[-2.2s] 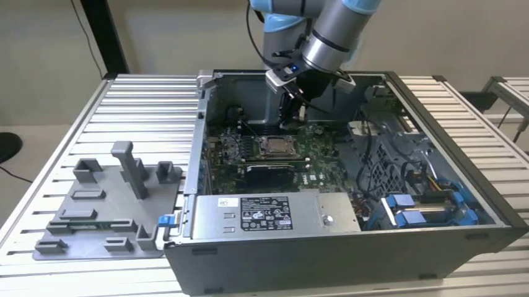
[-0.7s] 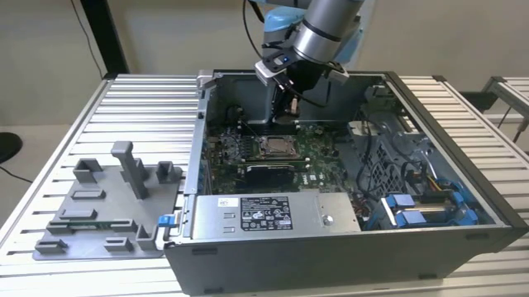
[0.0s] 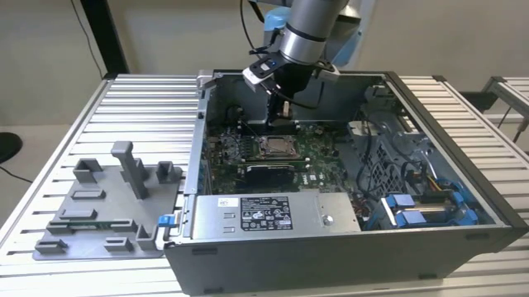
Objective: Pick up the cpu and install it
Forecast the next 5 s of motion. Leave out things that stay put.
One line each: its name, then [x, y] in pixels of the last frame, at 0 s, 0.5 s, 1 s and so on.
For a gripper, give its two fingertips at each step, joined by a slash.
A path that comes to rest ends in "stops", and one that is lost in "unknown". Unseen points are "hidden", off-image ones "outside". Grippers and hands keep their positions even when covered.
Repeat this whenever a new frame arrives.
gripper: [268, 131]/[268, 131] [262, 134]/[262, 134] [263, 135]/[263, 135] [264, 135]/[264, 135] [265, 134]/[265, 134] [265, 134]/[265, 134] [265, 134]/[265, 134] [265, 134]/[265, 134] [263, 136]/[263, 136] [262, 140]/[262, 140] [261, 143]/[261, 143]

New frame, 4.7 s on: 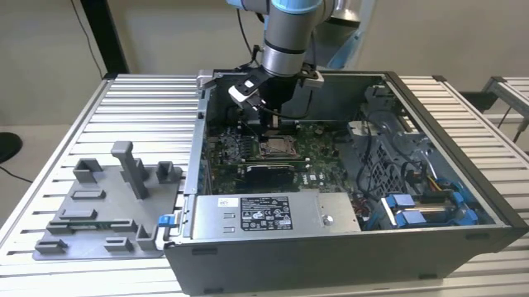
gripper: [261, 141]/[261, 141] [261, 143]/[261, 143] [261, 144]/[261, 144] [261, 145]/[261, 145] [261, 147]/[261, 147] [260, 147]/[260, 147] [260, 148]/[260, 148] [261, 146]/[261, 146] [261, 138]/[261, 138] [262, 130]/[262, 130] [258, 129]/[258, 129]

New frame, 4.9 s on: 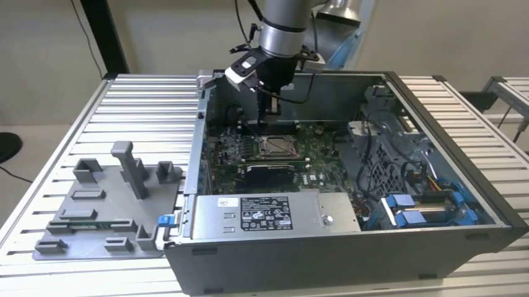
metal CPU socket lever: [250, 130] [250, 130] [250, 130] [250, 130] [250, 130] [250, 130] [250, 130] [251, 129] [253, 128] [257, 127] [261, 127]
gripper: [260, 129]/[260, 129] [251, 129]/[251, 129] [242, 132]/[242, 132] [236, 133]/[236, 133] [233, 128]/[233, 128] [233, 126]/[233, 126] [232, 122]/[232, 122] [234, 121]/[234, 121] [240, 118]/[240, 118] [246, 116]/[246, 116] [254, 114]/[254, 114]

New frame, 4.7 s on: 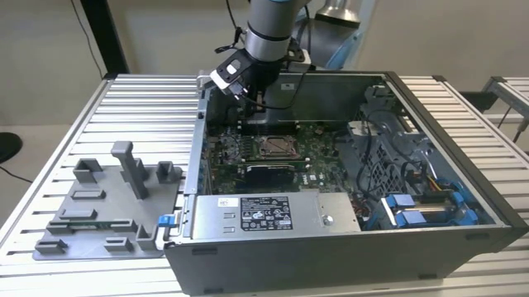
gripper: [249, 115]/[249, 115] [256, 114]/[256, 114] [261, 114]/[261, 114] [261, 114]/[261, 114] [260, 116]/[260, 116] [260, 119]/[260, 119] [259, 122]/[259, 122] stops

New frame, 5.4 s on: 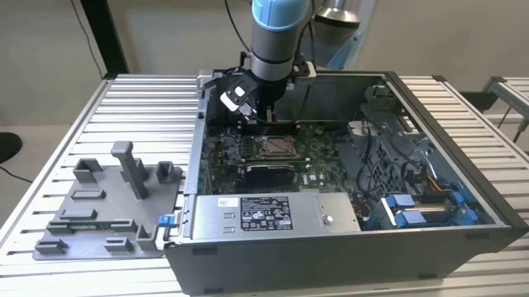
gripper: [260, 125]/[260, 125] [259, 125]/[259, 125] [260, 125]/[260, 125] [261, 126]/[261, 126] [261, 126]/[261, 126] [262, 126]/[262, 126] [264, 127]/[264, 127] [267, 127]/[267, 127] [269, 127]/[269, 127] [272, 128]/[272, 128] [274, 128]/[274, 128]

